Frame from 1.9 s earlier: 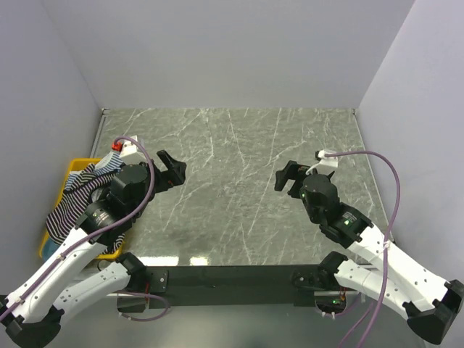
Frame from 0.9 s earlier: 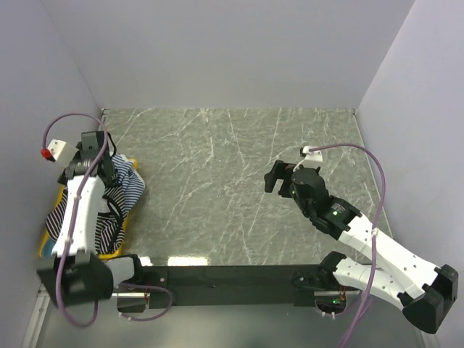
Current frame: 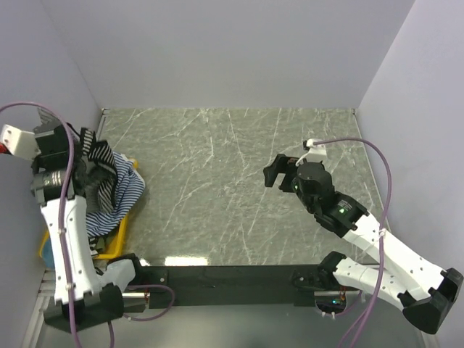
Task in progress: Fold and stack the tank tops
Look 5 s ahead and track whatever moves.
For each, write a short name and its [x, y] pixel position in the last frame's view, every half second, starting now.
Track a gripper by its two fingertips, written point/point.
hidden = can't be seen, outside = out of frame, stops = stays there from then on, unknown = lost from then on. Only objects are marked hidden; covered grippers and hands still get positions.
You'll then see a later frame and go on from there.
black and white striped tank top: [78, 164] [160, 136] [214, 159] [246, 173] [246, 173] [246, 173] [246, 168] [244, 161] [232, 137] [228, 171] [223, 195]
robot's left gripper: [67, 150]/[68, 149] [162, 122]/[162, 121] [208, 138]/[225, 129] [203, 165]/[212, 159] [214, 170]/[224, 164] [216, 172]/[223, 169] [221, 167]/[221, 167] [211, 122]/[211, 122] [160, 61]/[160, 61] [180, 70]/[180, 70] [208, 117]/[208, 117]
robot's right gripper: [265, 169]/[289, 171] [270, 155]/[295, 159] [267, 157]/[292, 160] [250, 179]/[270, 181] [232, 196]/[250, 194] [232, 200]/[247, 197] [246, 197]/[246, 197] [260, 156]/[260, 156] [321, 89]/[321, 89] [310, 84]/[310, 84] [262, 103]/[262, 103]

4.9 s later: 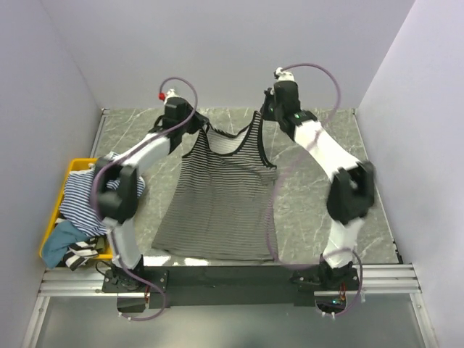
black and white striped tank top: [222, 199] [231, 173] [235, 162] [235, 163] [235, 163] [234, 167] [233, 170] stops
robot's left gripper: [207, 118]/[207, 118] [189, 101]/[202, 86] [180, 177]/[192, 166] [169, 207]/[180, 197] [178, 200]/[178, 199] [180, 197]/[180, 197] [181, 210]/[181, 210] stops
robot's right gripper: [262, 109]/[262, 109] [268, 80]/[286, 87] [286, 180]/[298, 185] [288, 207]/[298, 212] [290, 208]/[292, 209] [301, 197]/[301, 197] [286, 217]/[297, 222] [288, 218]/[299, 223] [287, 211]/[297, 217] [292, 214]/[292, 215] [296, 208]/[296, 208]

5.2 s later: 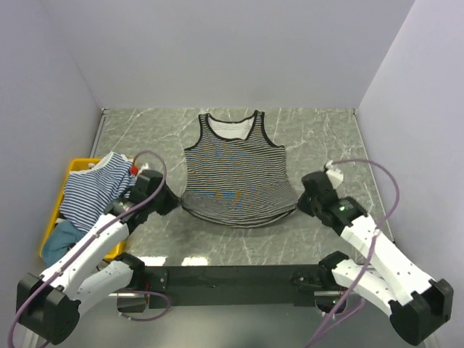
black and white striped tank top: [236, 174] [243, 97] [234, 71] [235, 83] [237, 155] [238, 175] [238, 166] [236, 124] [235, 85] [235, 54] [236, 78]
robot's left gripper: [182, 200]/[182, 200] [177, 15]/[177, 15] [167, 9]/[167, 9] [167, 59]/[167, 59] [191, 184]/[191, 184] [187, 212]/[187, 212] [188, 229]/[188, 229] [190, 144]/[190, 144] [166, 27]/[166, 27] [157, 7]/[157, 7] [160, 34]/[160, 34]
robot's right gripper: [300, 202]/[300, 202] [315, 13]/[315, 13] [305, 10]/[305, 10] [307, 65]/[307, 65] [287, 193]/[287, 193] [295, 214]/[295, 214] [302, 219]/[302, 219] [294, 136]/[294, 136] [300, 20]/[300, 20] [306, 2]/[306, 2] [302, 36]/[302, 36]

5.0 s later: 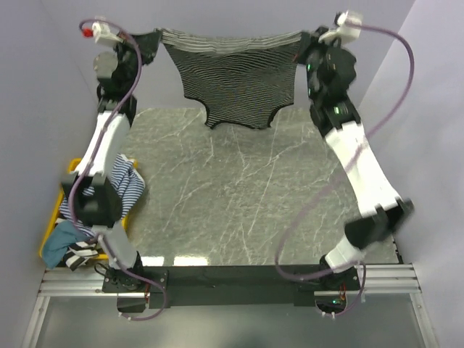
black and white striped tank top: [236, 75] [238, 114] [229, 128] [227, 82] [228, 117] [230, 160] [234, 114] [236, 128] [228, 163] [227, 98] [229, 103]
robot's left gripper: [160, 31]/[160, 31] [105, 57]/[105, 57] [150, 46]/[150, 46] [162, 6]/[162, 6] [173, 125]/[173, 125] [180, 177]/[180, 177] [165, 78]/[165, 78] [124, 95]/[124, 95] [130, 83]/[130, 83] [159, 26]/[159, 26] [162, 73]/[162, 73]
robot's right gripper: [304, 31]/[304, 31] [387, 70]/[387, 70] [314, 47]/[314, 47] [300, 20]/[300, 20] [290, 137]/[290, 137] [290, 180]/[290, 180] [304, 66]/[304, 66] [355, 91]/[355, 91] [336, 80]/[336, 80] [303, 25]/[303, 25] [305, 80]/[305, 80]

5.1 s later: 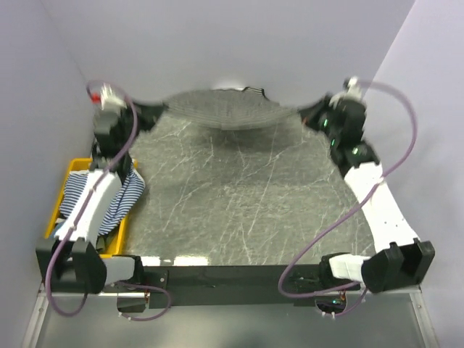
black and white striped tank top: [229, 109] [232, 178] [232, 181] [232, 181] [232, 181] [233, 181] [236, 182] stops
robot's left gripper: [166, 105]/[166, 105] [186, 204]/[190, 199] [168, 177]/[176, 167] [167, 153]/[170, 149] [174, 159]/[177, 156] [174, 157]/[177, 154] [179, 170]/[183, 166] [173, 172]/[179, 166] [176, 170]/[176, 170] [168, 166]/[168, 166] [191, 150]/[191, 150]
robot's right gripper: [299, 111]/[299, 111] [284, 188]/[294, 195] [232, 213]/[242, 212] [175, 235]/[184, 231] [174, 238]/[183, 233] [188, 240]/[188, 240] [198, 247]/[198, 247] [197, 247]/[197, 247] [195, 247]/[195, 247] [186, 256]/[186, 256] [202, 239]/[202, 239]

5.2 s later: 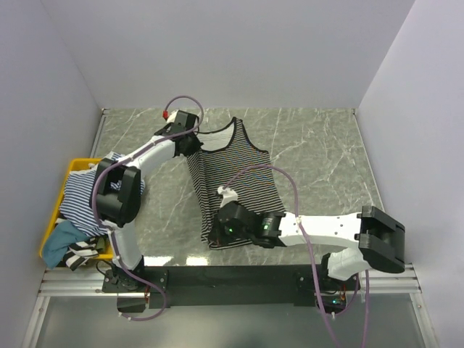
robot's left gripper: [198, 149]/[198, 149] [216, 151]/[216, 151] [221, 156]/[221, 156] [222, 158]/[228, 155] [213, 145]/[221, 140] [197, 164]/[205, 159] [201, 165]/[205, 163] [203, 163]/[203, 163] [199, 160]/[199, 160] stops
robot's right gripper: [209, 237]/[209, 237] [232, 238]/[232, 238] [242, 237]/[242, 237] [245, 236]/[245, 236] [236, 224]/[244, 223] [218, 234]/[225, 229] [216, 243]/[219, 241] [218, 247]/[218, 247] [224, 251]/[224, 251] [204, 234]/[211, 228] [207, 237]/[210, 234]

